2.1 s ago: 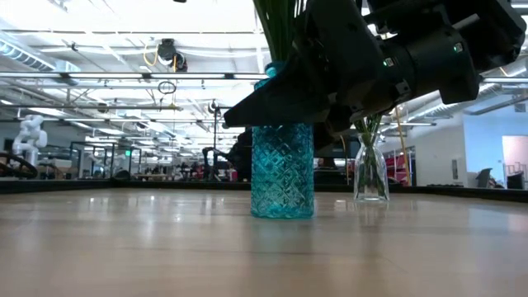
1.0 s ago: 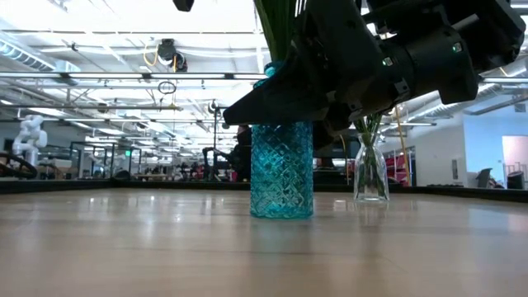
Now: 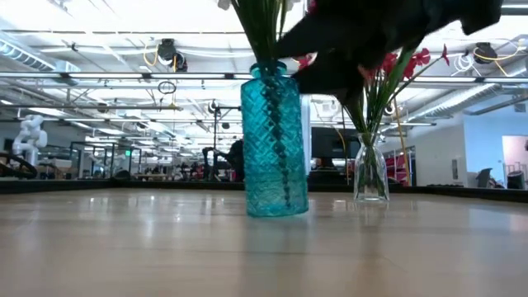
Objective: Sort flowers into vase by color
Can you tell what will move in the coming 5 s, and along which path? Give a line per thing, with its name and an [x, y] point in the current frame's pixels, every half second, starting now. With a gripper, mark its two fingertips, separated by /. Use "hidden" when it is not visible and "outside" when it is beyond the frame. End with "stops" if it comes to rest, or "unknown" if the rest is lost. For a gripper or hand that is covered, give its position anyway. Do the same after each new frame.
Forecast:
teal textured glass vase: [274, 140] [247, 139] [245, 138] [245, 137] [242, 137] [236, 138] [244, 137] stops
white flower bunch with green leaves: [267, 66] [249, 64] [248, 64] [248, 64] [245, 60] [238, 48] [246, 60] [248, 60] [248, 55] stops
single flower with thick green stem: hidden hidden hidden hidden hidden hidden hidden hidden [170, 3] [186, 7] [213, 14]
robot's right gripper: [270, 62]/[275, 94] [260, 33]/[265, 72] [212, 26]/[225, 63] [215, 45]/[221, 59] [220, 55]/[220, 56] [219, 52]/[220, 53] [221, 59]/[223, 63] [220, 57]/[221, 59] [218, 53]/[219, 55] [221, 29]/[222, 32] [221, 25]/[222, 28]

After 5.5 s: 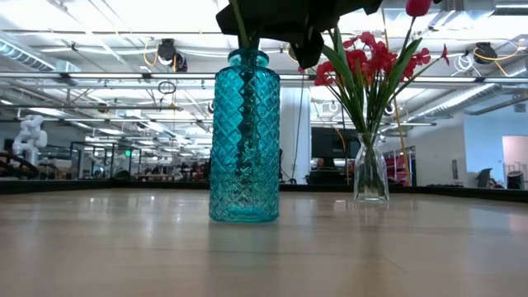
teal textured glass vase: [246, 137] [245, 136] [248, 133] [236, 135] [231, 134] [227, 134] [231, 134] stops
white flower bunch with green leaves: [248, 51] [247, 52] [251, 48] [240, 54] [235, 58] [232, 58] [236, 59] stops
single flower with thick green stem: [239, 21] [240, 29] [244, 30] [236, 41] [232, 54] [227, 59] [229, 62] stops
robot's left gripper: outside outside outside outside outside outside outside outside [131, 11]/outside [120, 51]/[104, 43] [146, 76]/[137, 70]
robot's right gripper: [221, 25]/[222, 28] [220, 28]/[221, 30] [223, 23]/[226, 37] [264, 3]/[263, 24] outside/[283, 20] [298, 18]/[293, 38] [342, 39]/[332, 58] [344, 35]/[336, 58] [393, 76]/[386, 93] [453, 53]/[452, 54] [437, 34]/[437, 34]

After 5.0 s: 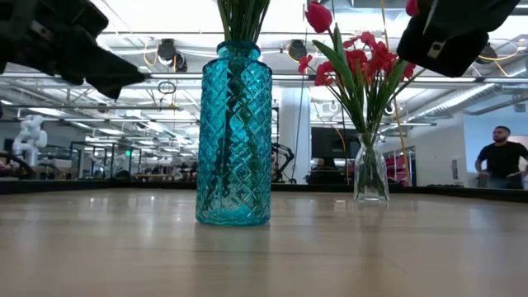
robot's left gripper: [146, 76]/[137, 70] [134, 66]/[126, 58] [136, 72]/[130, 65] stops
robot's right gripper: [437, 34]/[437, 34] outside [398, 22]/[398, 22] [455, 88]/[455, 88] [437, 74]/[437, 74] [433, 77]/[433, 77] [419, 73]/[419, 73] stops

